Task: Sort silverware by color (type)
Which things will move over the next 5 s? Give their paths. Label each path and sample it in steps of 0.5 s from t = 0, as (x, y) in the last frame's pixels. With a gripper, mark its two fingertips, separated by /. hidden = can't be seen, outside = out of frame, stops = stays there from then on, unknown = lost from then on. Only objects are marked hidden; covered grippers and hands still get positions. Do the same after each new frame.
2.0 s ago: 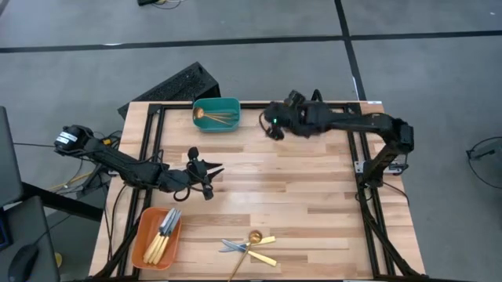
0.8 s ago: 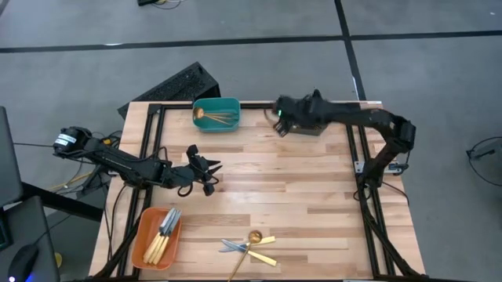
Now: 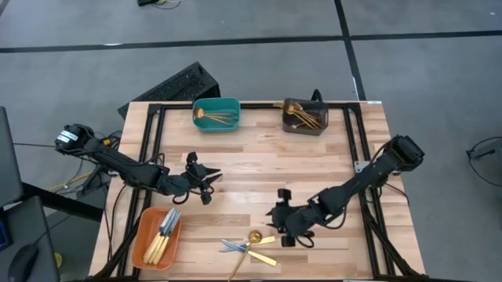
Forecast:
gold spoon: (245, 254) (245, 254) (245, 252) (245, 251) (245, 251) (245, 251) (241, 246) (241, 205) (242, 205) (241, 201) (241, 197)
yellow-handled knife: (248, 245) (248, 245) (248, 245) (248, 245) (247, 244) (247, 244) (246, 243) (250, 229) stops
yellow-handled knife: (250, 252) (250, 252) (250, 252) (250, 252) (250, 252) (250, 252) (249, 248) (242, 232) stops
robot's right gripper: (267, 223)/(267, 214) (260, 242)/(257, 235) (253, 238)/(251, 232) (251, 213)/(252, 207) (247, 235)/(244, 231) (247, 242)/(243, 238) (245, 232)/(242, 228) (244, 193)/(244, 188) (246, 202)/(244, 197) (248, 198)/(246, 193) (246, 196)/(244, 188)

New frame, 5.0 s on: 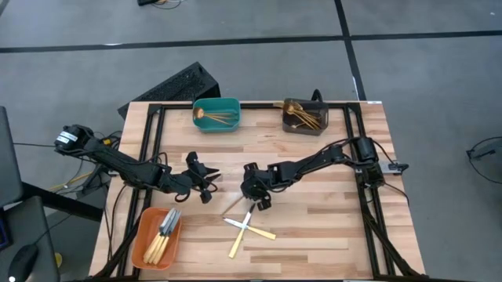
gold spoon: (241, 197) (244, 191) (248, 185) (248, 178) (239, 166) (231, 156) (230, 154) (229, 154) (227, 153) (227, 154) (230, 158)
robot's left gripper: (219, 171)/(221, 174) (219, 171)/(221, 174) (219, 171)/(221, 174) (219, 171)/(221, 174) (213, 165)/(214, 168) (229, 171)/(230, 178) (230, 165)/(234, 175) (233, 171)/(234, 171) (222, 173)/(222, 173) (217, 177)/(217, 177) (220, 180)/(220, 180)
robot's right gripper: (246, 196)/(244, 188) (251, 189)/(251, 188) (251, 190)/(251, 187) (248, 185)/(248, 184) (233, 162)/(233, 162) (230, 162)/(230, 161) (230, 158)/(230, 158) (229, 159)/(229, 158) (229, 165)/(232, 158) (235, 173)/(235, 166) (231, 168)/(229, 163)

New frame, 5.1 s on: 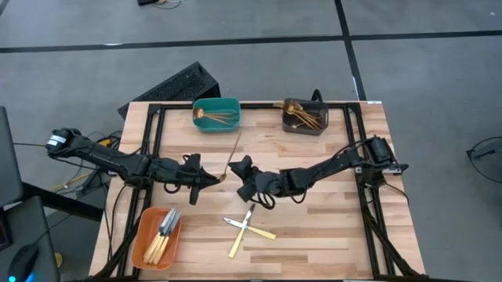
gold spoon: (231, 158) (235, 162) (235, 160) (226, 133) (219, 120) (216, 120) stops
robot's left gripper: (220, 181)/(220, 181) (222, 184)/(222, 184) (224, 176)/(224, 177) (210, 159)/(211, 165) (195, 154)/(198, 159) (195, 155)/(198, 160) (205, 172)/(206, 177) (204, 182)/(204, 188) (205, 185)/(205, 191) (209, 190)/(209, 196) (211, 182)/(212, 189)
robot's right gripper: (231, 168)/(229, 163) (231, 167)/(229, 163) (235, 160)/(235, 159) (232, 132)/(233, 130) (211, 112)/(211, 111) (214, 110)/(218, 99) (224, 151)/(226, 141) (242, 201)/(240, 193) (259, 210)/(258, 202) (276, 195)/(277, 190) (253, 210)/(254, 205)

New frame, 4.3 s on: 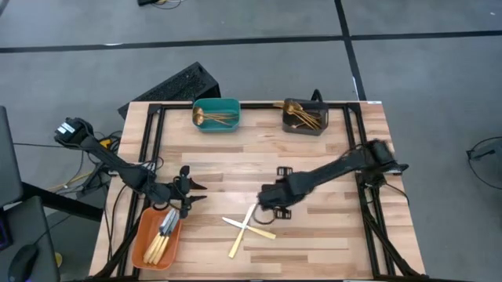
yellow-handled knife: (250, 229) (250, 229) (250, 229) (250, 228) (250, 228) (252, 231) (253, 233) (256, 227) (252, 206) (241, 176) (231, 192)
yellow-handled knife: (242, 230) (242, 230) (242, 230) (238, 230) (233, 228) stops
robot's left gripper: (207, 190)/(207, 196) (211, 183)/(212, 190) (211, 181)/(212, 188) (211, 182)/(212, 188) (211, 182)/(212, 189) (211, 182)/(212, 188) (211, 182)/(212, 189) (211, 182)/(212, 189) (211, 181)/(212, 188) (209, 175)/(211, 181) (212, 177)/(213, 184)
robot's right gripper: (280, 194)/(280, 187) (261, 200)/(263, 195) (249, 216)/(247, 211) (250, 219)/(245, 209) (246, 187)/(248, 180) (254, 229)/(252, 222) (249, 241)/(248, 227) (257, 234)/(256, 222) (256, 206)/(256, 203) (243, 179)/(243, 177) (233, 193)/(232, 192)

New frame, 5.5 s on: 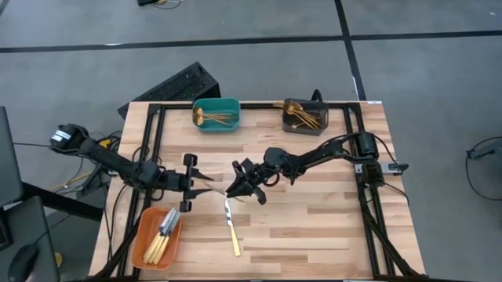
yellow-handled knife: (224, 193) (218, 192) (213, 191) (203, 196) (185, 210) (167, 224) (159, 231) (159, 235) stops
yellow-handled knife: (232, 228) (232, 228) (232, 228) (232, 228) (232, 228) (232, 228) (232, 228) (232, 228) (234, 215) (239, 186) (246, 168)
robot's left gripper: (214, 182)/(213, 190) (214, 186)/(212, 194) (216, 194)/(216, 194) (202, 192)/(202, 192) (178, 218)/(178, 218) (166, 221)/(166, 221) (162, 219)/(164, 225) (170, 211)/(173, 219) (176, 203)/(179, 213) (180, 198)/(183, 208) (188, 189)/(192, 198)
robot's right gripper: (227, 196)/(225, 194) (226, 196)/(225, 194) (226, 196)/(224, 194) (225, 188)/(222, 182) (226, 190)/(224, 184) (229, 205)/(228, 199) (234, 219)/(230, 211) (235, 228)/(228, 221) (240, 217)/(235, 212) (243, 184)/(242, 181) (253, 171)/(252, 169)

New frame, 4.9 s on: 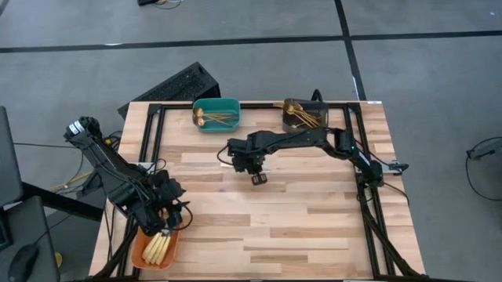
yellow-handled knife: (246, 168) (246, 168) (245, 169) (245, 175) (245, 180) (248, 183) (249, 183) (240, 180) (202, 183) (180, 201) (175, 218)
robot's left gripper: (186, 191)/(189, 201) (201, 178)/(205, 188) (228, 171)/(228, 181) (233, 154)/(233, 163) (240, 162)/(238, 171) (243, 168)/(242, 176) (249, 177)/(249, 186) (238, 180)/(238, 181) (203, 181)/(204, 182) (172, 203)/(173, 204) (171, 219)/(173, 221)
robot's right gripper: (250, 172)/(249, 169) (255, 167)/(255, 165) (260, 175)/(261, 172) (257, 197)/(257, 194) (251, 187)/(251, 185) (259, 172)/(260, 170) (267, 170)/(268, 168) (267, 169)/(268, 167) (267, 166)/(268, 164) (265, 164)/(266, 162) (264, 160)/(265, 158)

